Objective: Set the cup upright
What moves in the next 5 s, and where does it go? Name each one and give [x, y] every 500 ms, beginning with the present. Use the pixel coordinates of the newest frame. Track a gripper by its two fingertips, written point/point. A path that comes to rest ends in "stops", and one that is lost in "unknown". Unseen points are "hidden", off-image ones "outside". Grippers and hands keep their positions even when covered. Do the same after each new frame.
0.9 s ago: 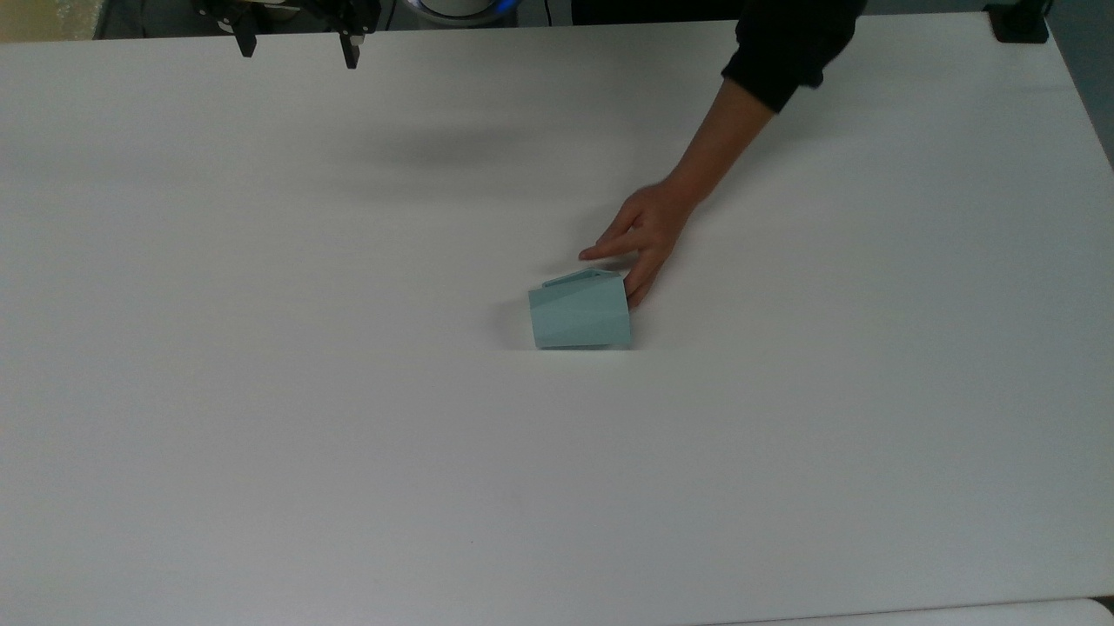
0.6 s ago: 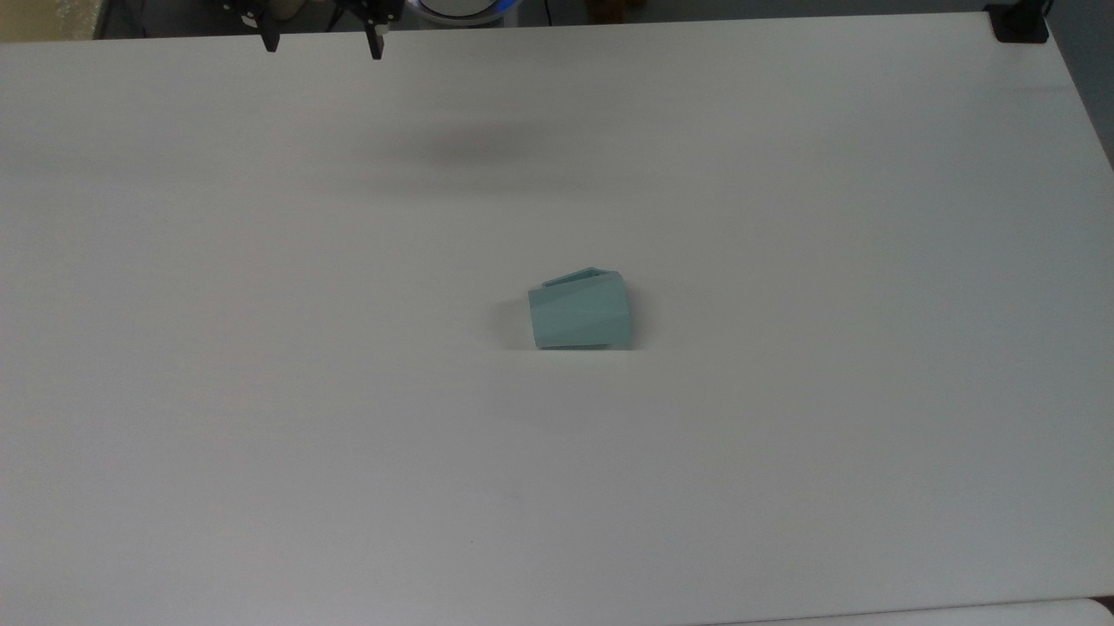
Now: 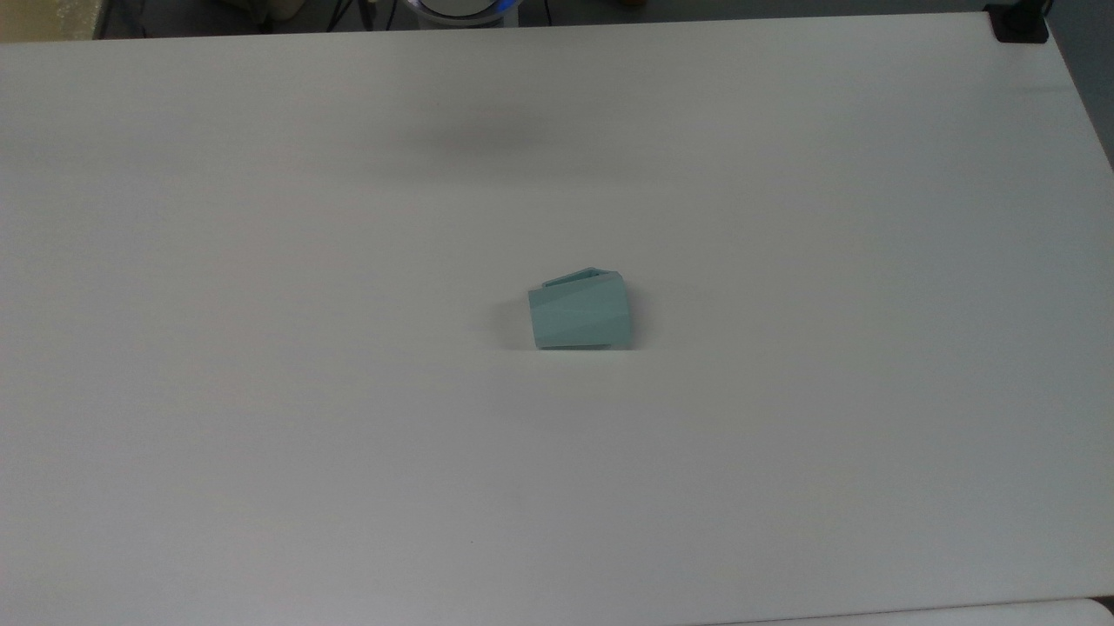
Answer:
robot gripper: outside outside outside outside [550, 136]/[630, 179] [621, 189]/[680, 225] [656, 240]/[701, 267] [634, 277]/[671, 300] [597, 298]/[630, 324] [573, 305]/[607, 330] [563, 310]/[572, 317]

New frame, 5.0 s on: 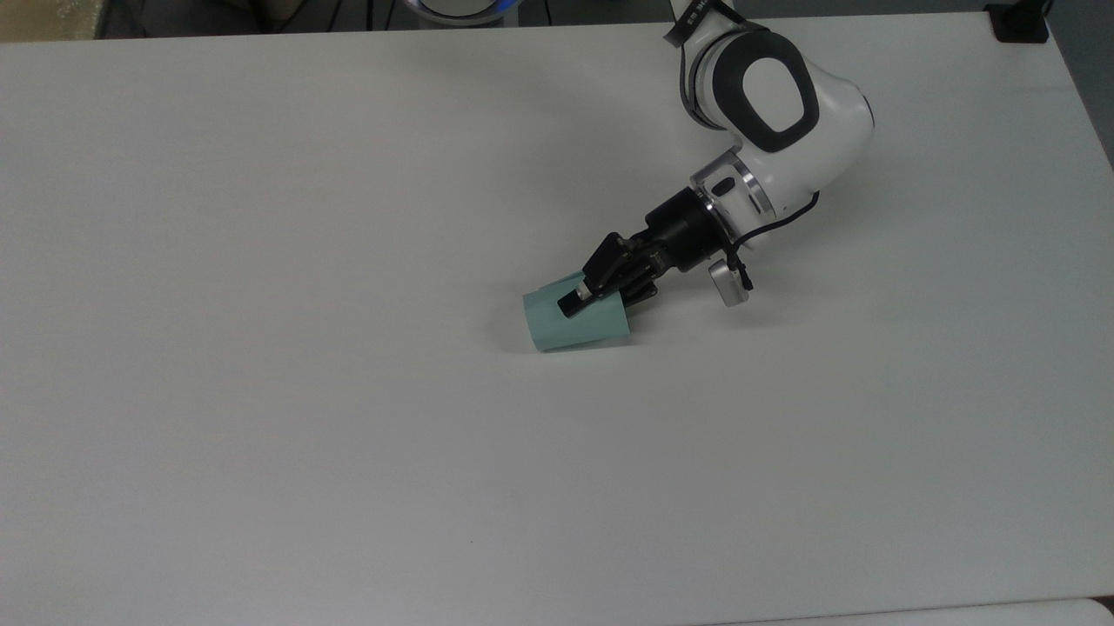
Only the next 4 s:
teal hexagonal cup: [576, 311] [572, 288] [546, 252] [451, 186] [387, 177] [399, 223] stops
robot gripper: [564, 311]/[573, 318] [551, 279]/[560, 285] [514, 244]/[523, 250] [409, 187]/[419, 189] [343, 182]/[354, 180] [353, 226]/[364, 224] [339, 210]/[387, 226] [321, 184]/[396, 209] [284, 115]/[378, 137]

